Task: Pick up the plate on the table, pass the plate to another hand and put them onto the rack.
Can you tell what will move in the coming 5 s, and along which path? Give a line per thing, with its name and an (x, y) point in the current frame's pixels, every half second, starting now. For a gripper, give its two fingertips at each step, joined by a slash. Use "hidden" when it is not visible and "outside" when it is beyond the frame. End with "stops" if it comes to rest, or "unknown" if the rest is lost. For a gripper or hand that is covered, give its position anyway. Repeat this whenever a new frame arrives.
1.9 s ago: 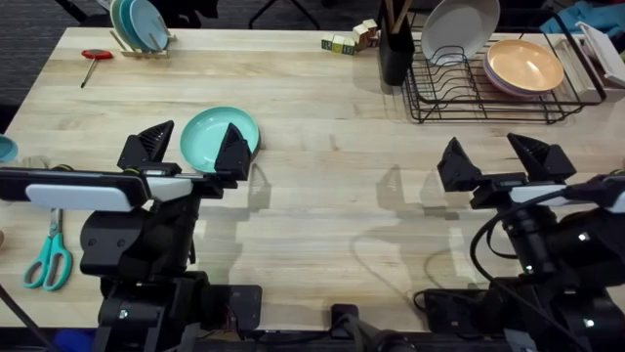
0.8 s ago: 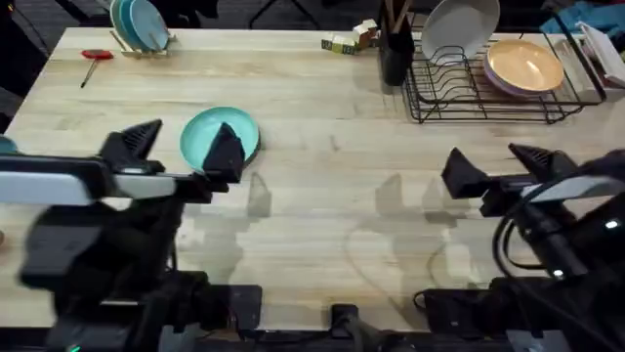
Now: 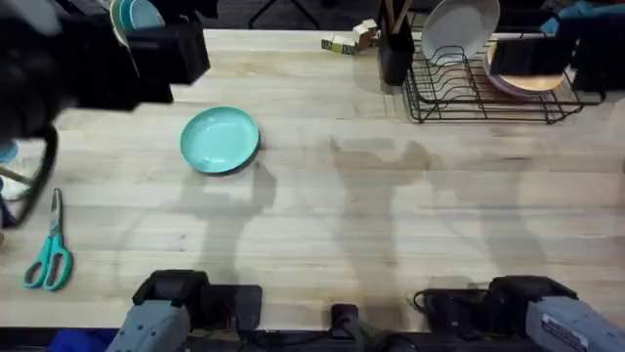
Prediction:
teal plate: (220, 140) (220, 140) (220, 140) (220, 140) (220, 140) (220, 140) (220, 140) (220, 139) (220, 137) (224, 127) (240, 105)
robot's left gripper: (97, 31)/(182, 35) (107, 25)/(189, 32) (73, 60)/(153, 56) (98, 91)/(163, 80) (111, 104)/(171, 92) (141, 122)/(190, 113) (157, 132)/(201, 125) (167, 138)/(204, 130) (185, 130)/(186, 130) (191, 121)/(191, 121) (199, 94)/(199, 93)
robot's right gripper: (500, 54)/(567, 53) (490, 42)/(552, 44) (488, 52)/(549, 54) (488, 52)/(549, 54) (488, 51)/(549, 54) (490, 44)/(551, 46) (490, 44)/(551, 46) (489, 44)/(550, 47) (484, 47)/(544, 50) (484, 43)/(544, 45) (486, 15)/(546, 20)

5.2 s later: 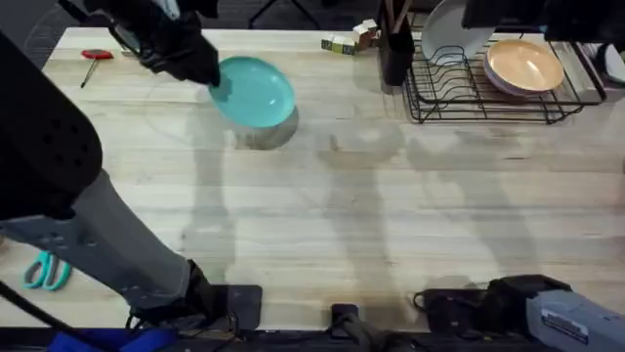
teal plate: (251, 92) (278, 73) (295, 61) (299, 60) (300, 60) (300, 60) (300, 60) (298, 60) (306, 64) (321, 67) (347, 49)
robot's left gripper: (214, 80)/(214, 79) (237, 45)/(237, 45) (253, 42)/(253, 42) (256, 41)/(256, 41) (256, 41)/(256, 41) (256, 41)/(256, 41) (256, 41)/(256, 41) (256, 41)/(256, 41) (238, 51)/(277, 30) (221, 28)/(265, 17) outside
robot's right gripper: (470, 10)/(530, 13) (435, 16)/(493, 13) (403, 25)/(458, 25) (404, 11)/(453, 34) (355, 38)/(400, 59) (332, 55)/(375, 72) (333, 59)/(356, 67) (345, 63)/(345, 63) (346, 63)/(346, 63) (362, 58)/(362, 58) (388, 20)/(388, 20)

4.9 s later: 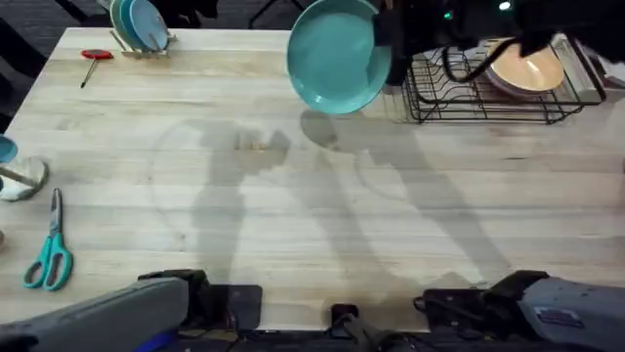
teal plate: (340, 55) (377, 28) (479, 5) (497, 0) (484, 0) (468, 22) (463, 35) stops
robot's right gripper: (383, 27)/(383, 27) outside outside outside outside outside (476, 3)/outside (462, 26)/outside (467, 22)/outside (476, 7)/outside (499, 2)/(557, 4)

